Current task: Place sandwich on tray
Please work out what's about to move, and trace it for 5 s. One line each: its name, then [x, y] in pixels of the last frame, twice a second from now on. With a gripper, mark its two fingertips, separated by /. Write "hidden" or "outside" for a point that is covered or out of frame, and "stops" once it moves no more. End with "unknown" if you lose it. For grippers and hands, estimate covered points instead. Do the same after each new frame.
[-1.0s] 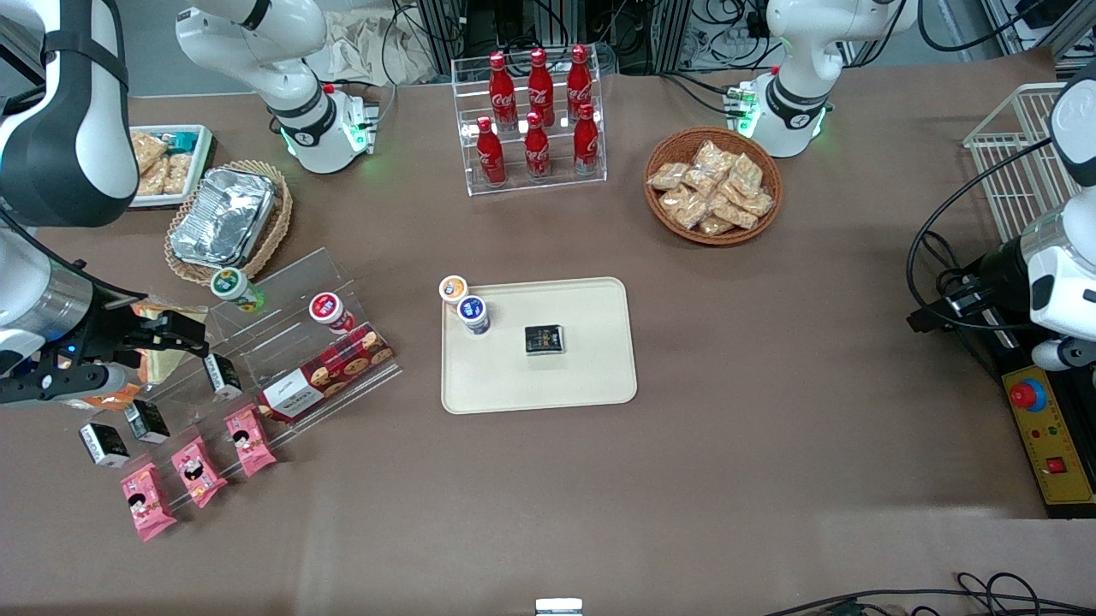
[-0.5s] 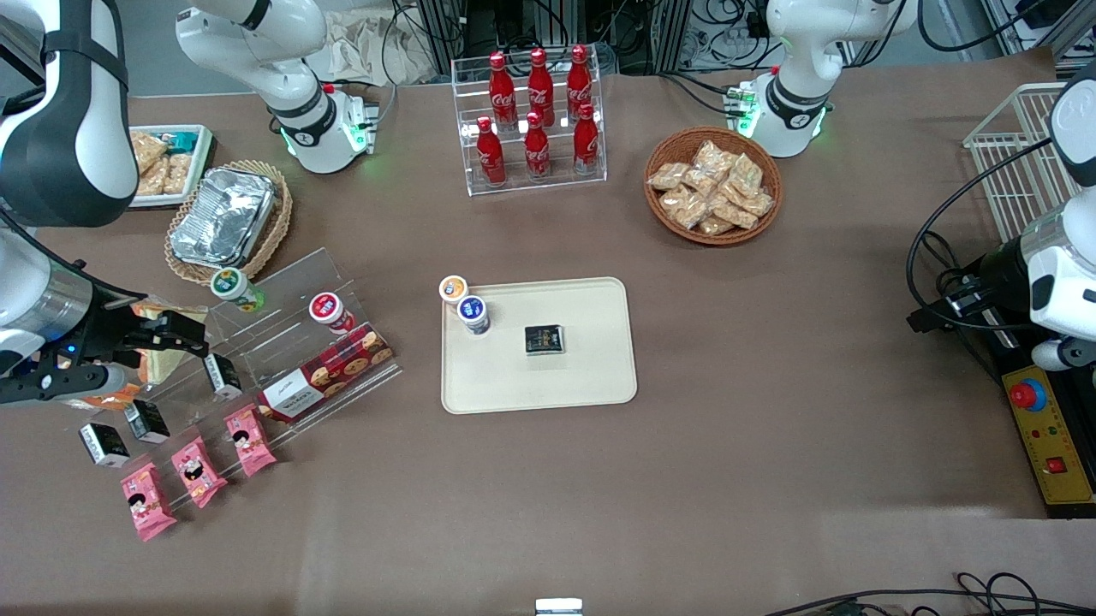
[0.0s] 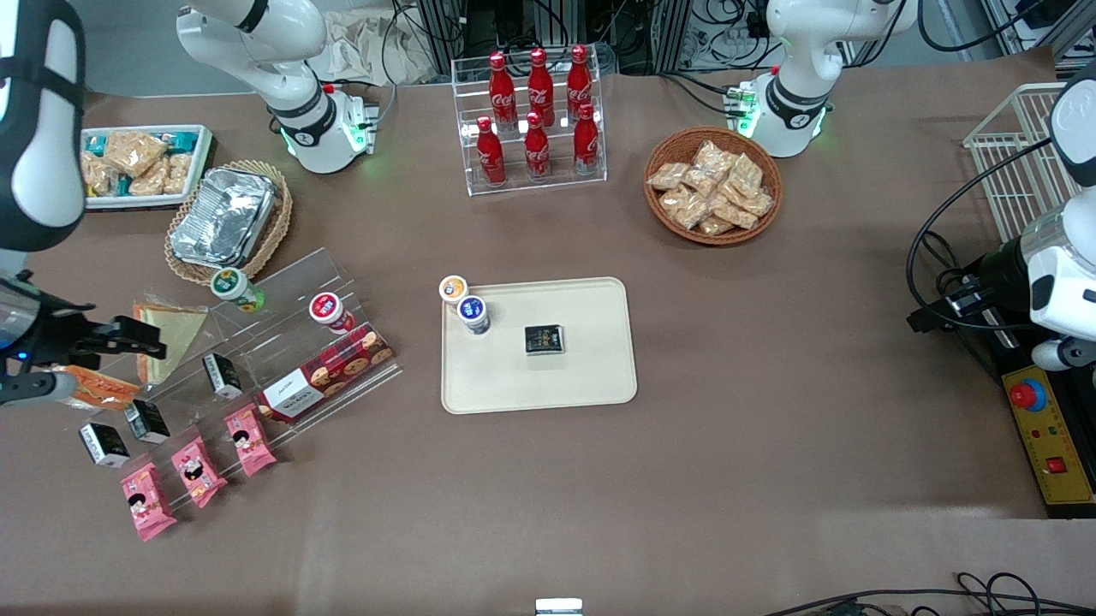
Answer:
wrapped sandwich with orange filling: [91, 387] [91, 387] [91, 387] [91, 387] [91, 387] [91, 387] [91, 387] [91, 388] [109, 400] [228, 396] [459, 359]
gripper: [102, 363]/[162, 353] [38, 361]/[98, 340] [25, 379]/[80, 345] [25, 394]/[77, 353] [37, 398]/[78, 353] [47, 407]/[83, 360] [67, 402]/[92, 367] [69, 393]/[83, 373] [43, 406]/[54, 390] [210, 402]/[218, 385] [439, 359]/[445, 344]

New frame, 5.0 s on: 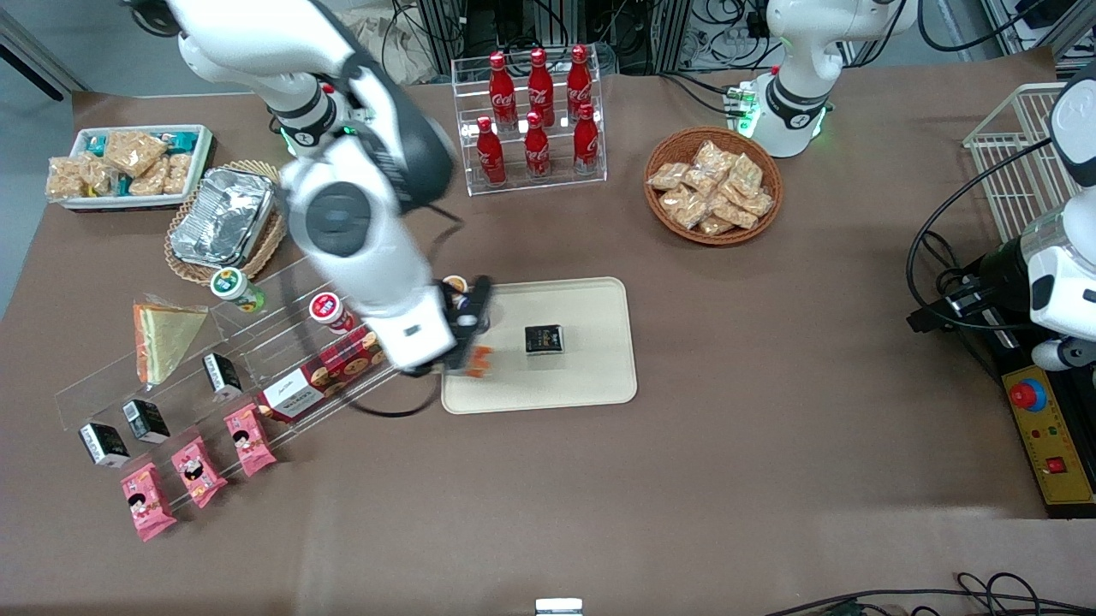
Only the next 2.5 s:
wrapped sandwich with orange filling: [459, 359] [521, 367] [528, 375] stops
gripper: [439, 359]/[445, 344] [529, 368]/[533, 355] [532, 381]/[536, 369] [529, 385]/[538, 363] [466, 397]/[495, 354] [344, 366]/[395, 333]

